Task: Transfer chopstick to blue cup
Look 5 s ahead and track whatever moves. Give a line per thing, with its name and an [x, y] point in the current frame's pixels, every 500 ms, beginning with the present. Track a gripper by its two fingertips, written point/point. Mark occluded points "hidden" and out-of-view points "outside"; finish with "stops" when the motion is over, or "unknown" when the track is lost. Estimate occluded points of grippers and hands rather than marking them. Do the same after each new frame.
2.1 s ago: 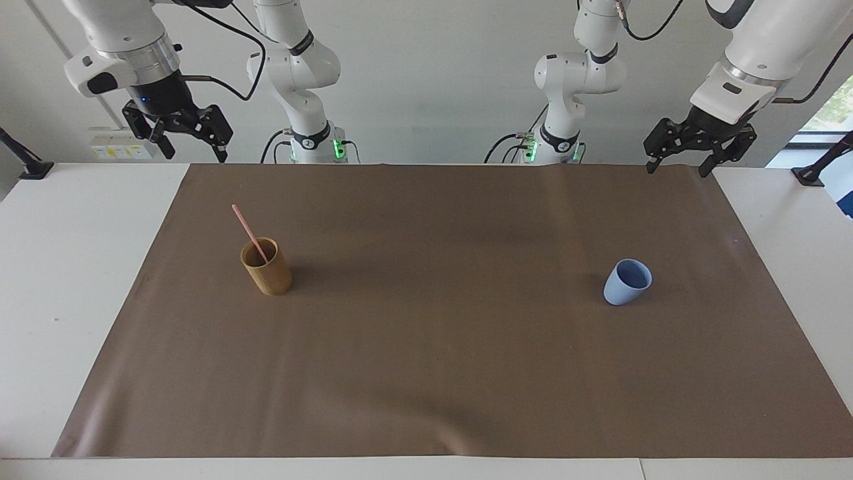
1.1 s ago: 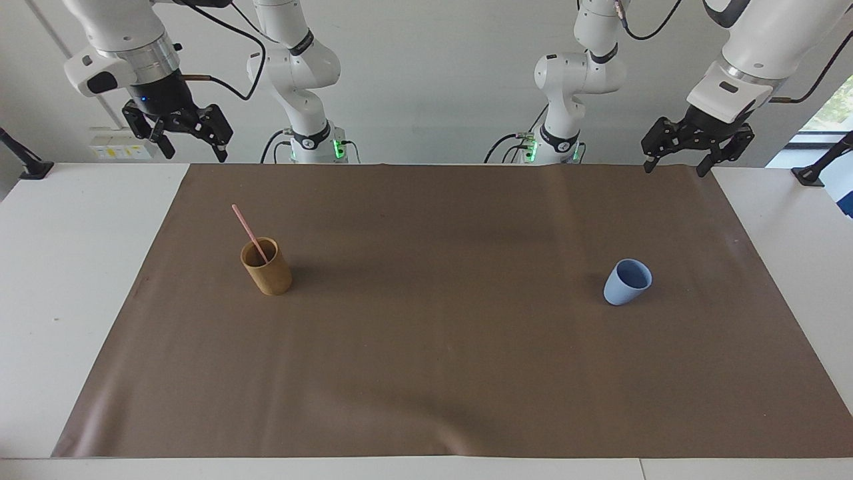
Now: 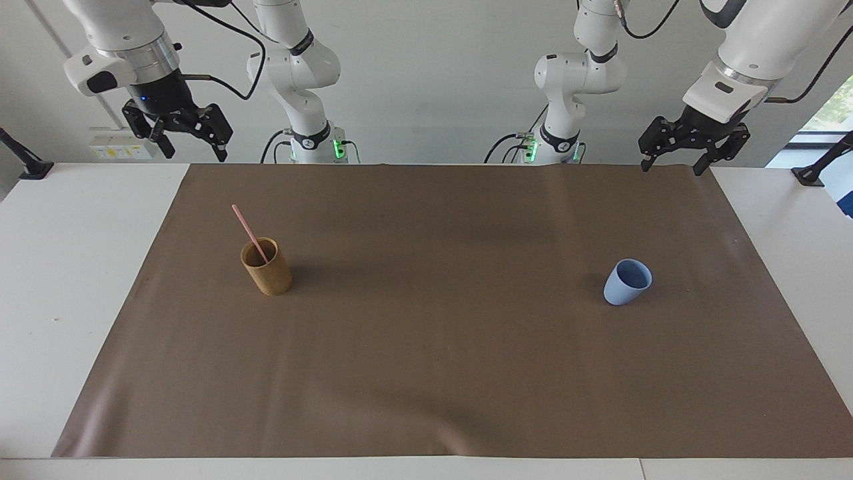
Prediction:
blue cup: [628, 283] [628, 283] [628, 283] [628, 283] [628, 283] [628, 283] [628, 283] [628, 283] [628, 283] [626, 280] [566, 273]
robot's left gripper: [648, 168]/[697, 171] [648, 168]/[696, 171] [647, 168]/[696, 171] [644, 169]/[692, 173] [642, 189]/[689, 192] [657, 229]/[701, 233] [646, 274]/[687, 277] [636, 281]/[675, 285] [633, 286]/[653, 288] [639, 285]/[641, 285] [580, 278]/[582, 278]

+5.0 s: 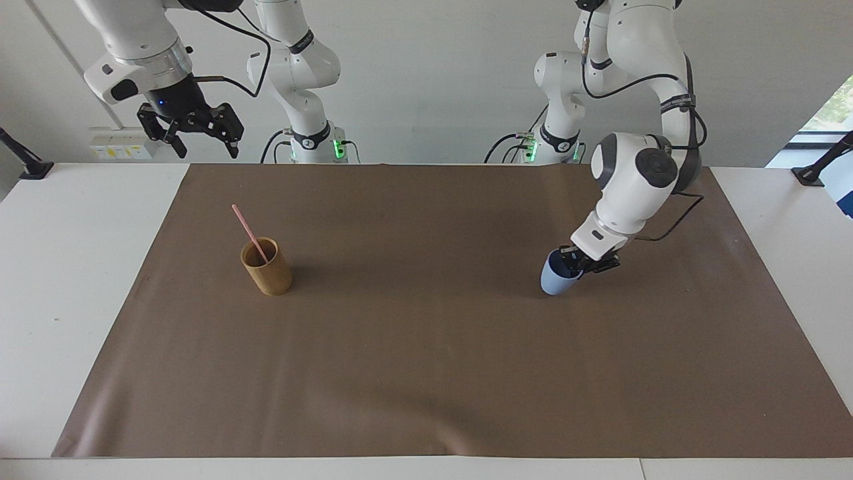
blue cup: [561, 272] [470, 251] [436, 241] stops
pink chopstick: [256, 244] [256, 244] [256, 244] [256, 244] [256, 244] [256, 244] [256, 244] [256, 244] [257, 243] [255, 236] [248, 223]
robot's left gripper: [573, 277]/[574, 277] [480, 254]/[482, 254] [447, 246]/[448, 246] [440, 237]/[464, 239] [505, 199]/[545, 203] [589, 195]/[636, 199] [645, 158]/[694, 161] stops
robot's right gripper: [185, 155]/[234, 155] [186, 154]/[234, 155] [186, 154]/[234, 155] [186, 157]/[235, 155] [199, 172]/[247, 164] [223, 208]/[266, 195] [227, 224]/[265, 208] [224, 219]/[249, 207] [233, 214]/[241, 210] [238, 209]/[240, 209] [229, 189]/[230, 189]

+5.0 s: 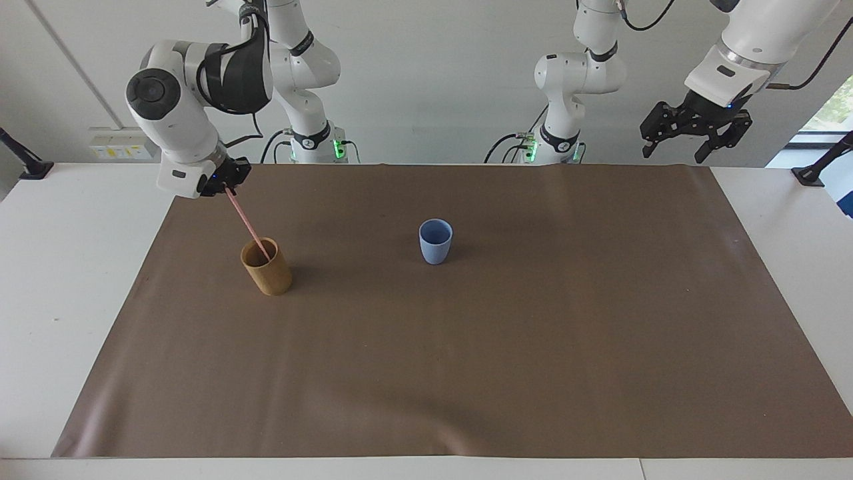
pink chopstick: [249, 227] [239, 188] [298, 177] [359, 175] [412, 184] [430, 184] [436, 197] [433, 220] [441, 222] stops
robot's right gripper: [230, 193]/[232, 192] [215, 150]/[217, 149] [283, 136]/[285, 136] [356, 132]/[357, 132] [420, 140]/[422, 140] [443, 143]/[444, 143] [447, 158]/[448, 159] [446, 182]/[447, 182] [438, 183]/[454, 191] [405, 165]/[440, 176] [328, 171]/[371, 178]

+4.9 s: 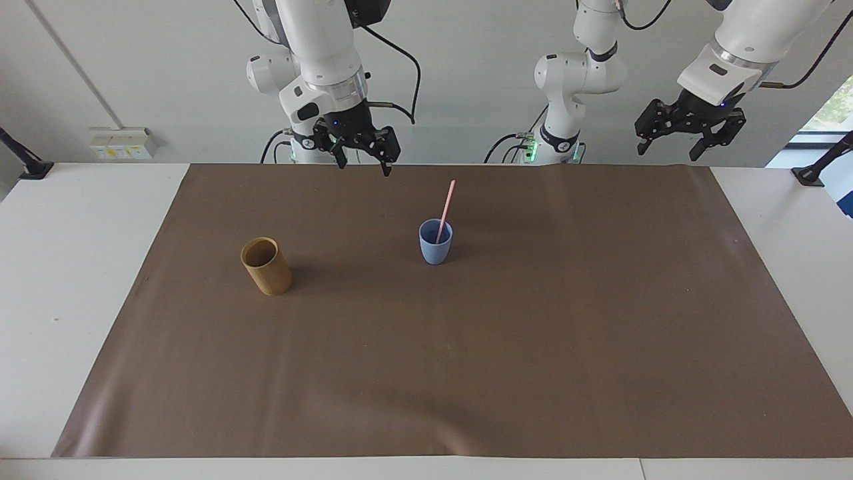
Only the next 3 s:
robot's right gripper: [346, 166]/[387, 173] [308, 166]/[354, 173] [253, 143]/[298, 153] [195, 136]/[243, 139] [189, 153]/[235, 157] [181, 159]/[230, 162] [180, 158]/[229, 160]

